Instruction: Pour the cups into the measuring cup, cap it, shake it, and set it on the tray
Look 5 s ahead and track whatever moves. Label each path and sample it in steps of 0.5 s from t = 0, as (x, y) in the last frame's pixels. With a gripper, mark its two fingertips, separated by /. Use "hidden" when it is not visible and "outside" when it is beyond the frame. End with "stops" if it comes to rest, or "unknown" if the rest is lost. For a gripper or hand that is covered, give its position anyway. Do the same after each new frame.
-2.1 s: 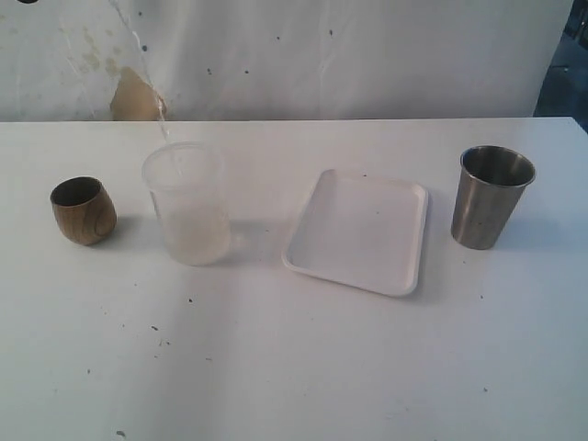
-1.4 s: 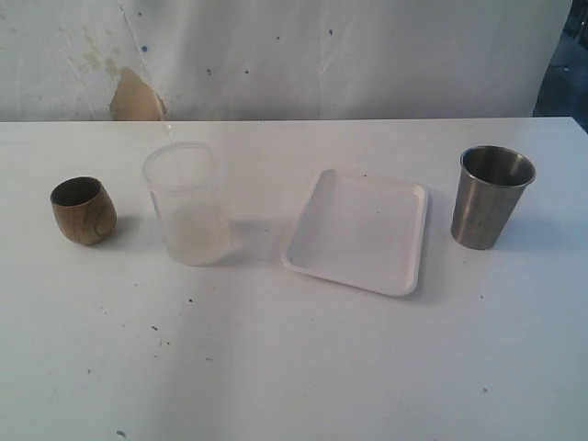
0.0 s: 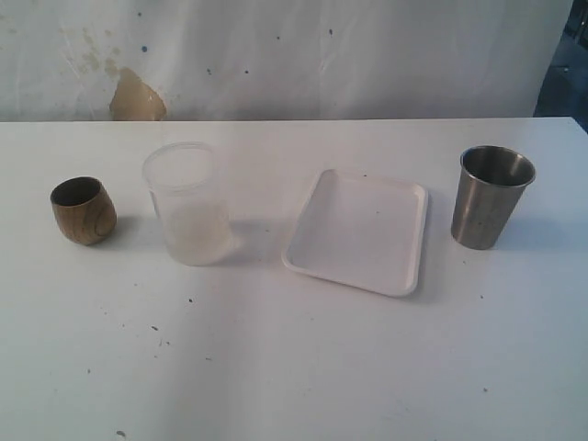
clear plastic shaker with brown pieces: hidden hidden hidden (62, 24) hidden hidden hidden (103, 9) hidden hidden (361, 81)
robot's left gripper: outside outside (30, 19)/(50, 92) outside/(39, 48) outside outside outside outside/(51, 8) (167, 95)/(148, 154) (171, 31)/(230, 11) (318, 117)/(374, 125)

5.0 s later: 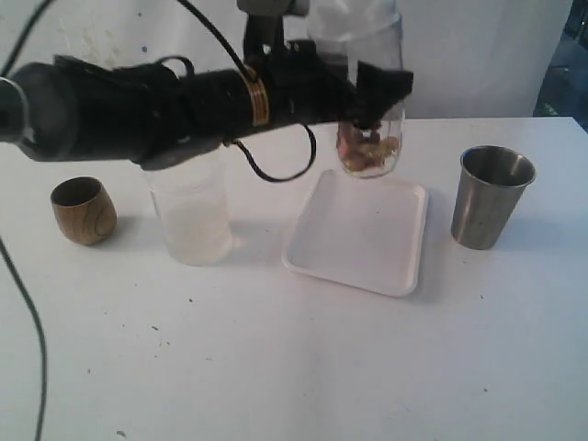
clear plastic shaker with brown pieces: (361, 81) (366, 170) (370, 184) stops
robot's left gripper: (318, 117)/(374, 125) (335, 191)/(379, 222) (329, 144)/(388, 173) (308, 21)/(309, 21) outside outside outside outside outside outside outside

